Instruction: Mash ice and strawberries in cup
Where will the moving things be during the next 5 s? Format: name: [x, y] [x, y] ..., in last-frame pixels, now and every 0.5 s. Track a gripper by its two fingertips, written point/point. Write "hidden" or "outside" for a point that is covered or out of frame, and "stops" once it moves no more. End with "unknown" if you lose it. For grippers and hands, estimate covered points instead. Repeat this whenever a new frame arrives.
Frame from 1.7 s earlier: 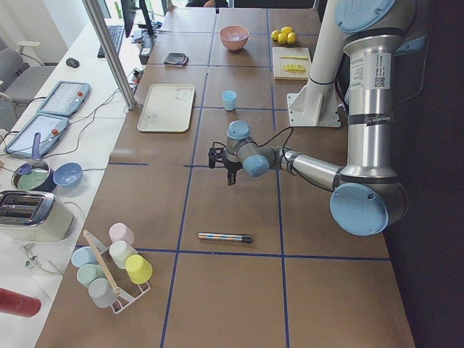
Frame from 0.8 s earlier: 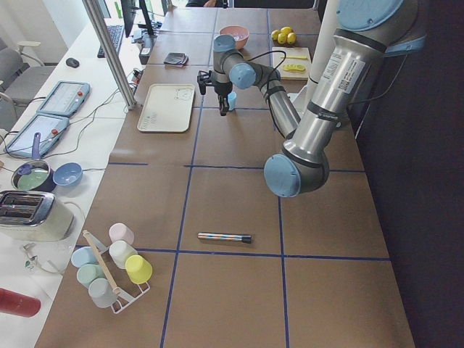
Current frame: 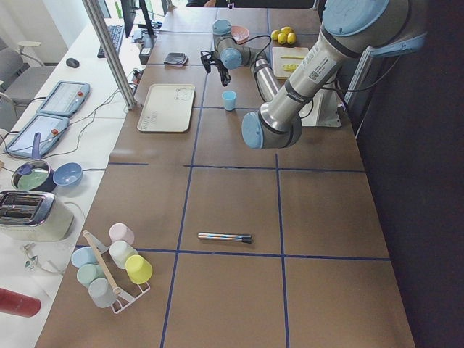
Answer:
robot's left gripper: [226, 86]/[224, 82] [230, 90]/[228, 86] [230, 92]/[228, 88] [230, 95]/[227, 87] [227, 98]/[222, 86] [215, 116]/[213, 102] [209, 150]/[211, 134] [210, 192]/[214, 174] [208, 222]/[212, 202] [208, 240]/[212, 219] [207, 245]/[209, 224]

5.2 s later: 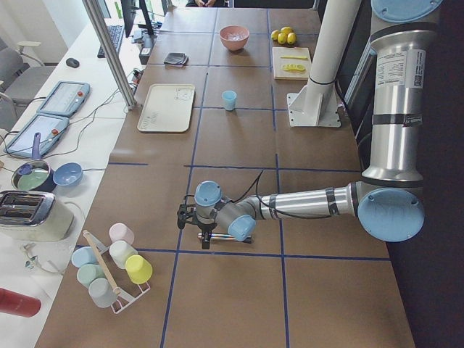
steel muddler with black tip: [225, 237] [225, 237] [225, 237] [225, 237] [225, 236] [216, 209] [205, 176] [200, 141] [199, 103] [212, 82] [226, 62]
robot's left gripper: [207, 245]/[208, 224] [208, 245]/[210, 225] [210, 245]/[211, 224] [210, 245]/[212, 226] [211, 242]/[212, 231] [207, 226]/[208, 220] [192, 183]/[195, 177] [175, 136]/[179, 131] [183, 97]/[188, 93] [205, 65]/[209, 61] [217, 50]/[222, 46]

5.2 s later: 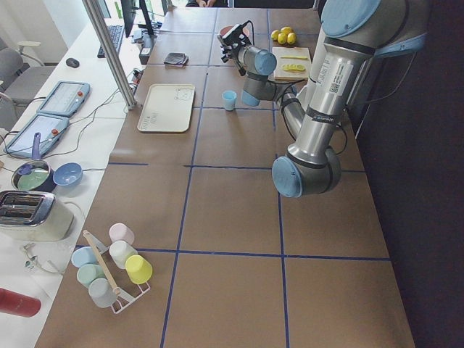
steel muddler with black tip: [231, 55] [230, 59] [228, 63] [227, 65] [224, 65] [224, 68] [224, 72] [224, 76] [225, 78] [225, 81] [225, 83]
robot's left gripper: [221, 47]/[226, 43] [221, 54]/[226, 51] [221, 56]/[226, 53] [221, 58]/[225, 55] [219, 56]/[224, 54] [218, 58]/[223, 56] [219, 63]/[223, 60] [218, 68]/[222, 65] [220, 70]/[224, 68] stops

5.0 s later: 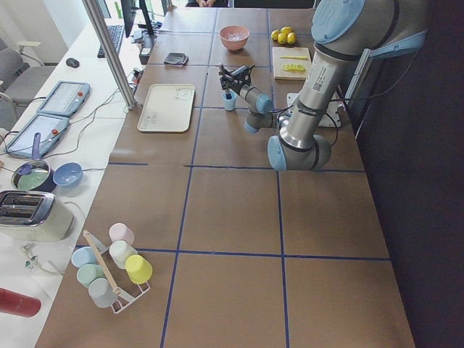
steel muddler with black tip: [225, 83] [225, 84] [224, 83] [223, 79] [221, 74] [219, 70] [211, 87] [201, 115] [205, 142] [210, 171] [216, 203]
robot's left gripper: [220, 73]/[224, 70] [220, 75]/[224, 72] [220, 75]/[224, 72] [219, 68]/[223, 65] [217, 54]/[222, 52] [213, 53]/[218, 49] [199, 80]/[204, 76] [188, 111]/[191, 106] [190, 145]/[192, 139] [198, 173]/[199, 167] [203, 204]/[204, 199]

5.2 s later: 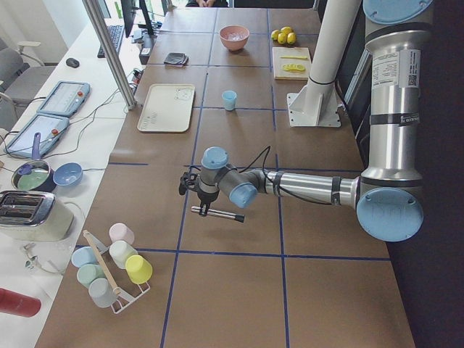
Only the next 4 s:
steel muddler with black tip: [218, 214] [219, 223] [220, 232] [221, 237] stops
robot's left gripper: [203, 216]/[205, 210] [206, 234]/[207, 228] [207, 238]/[208, 232] [204, 245]/[207, 229] [200, 245]/[207, 226] [195, 249]/[203, 227] [200, 258]/[206, 233] [200, 264]/[205, 237] [200, 264]/[205, 237]

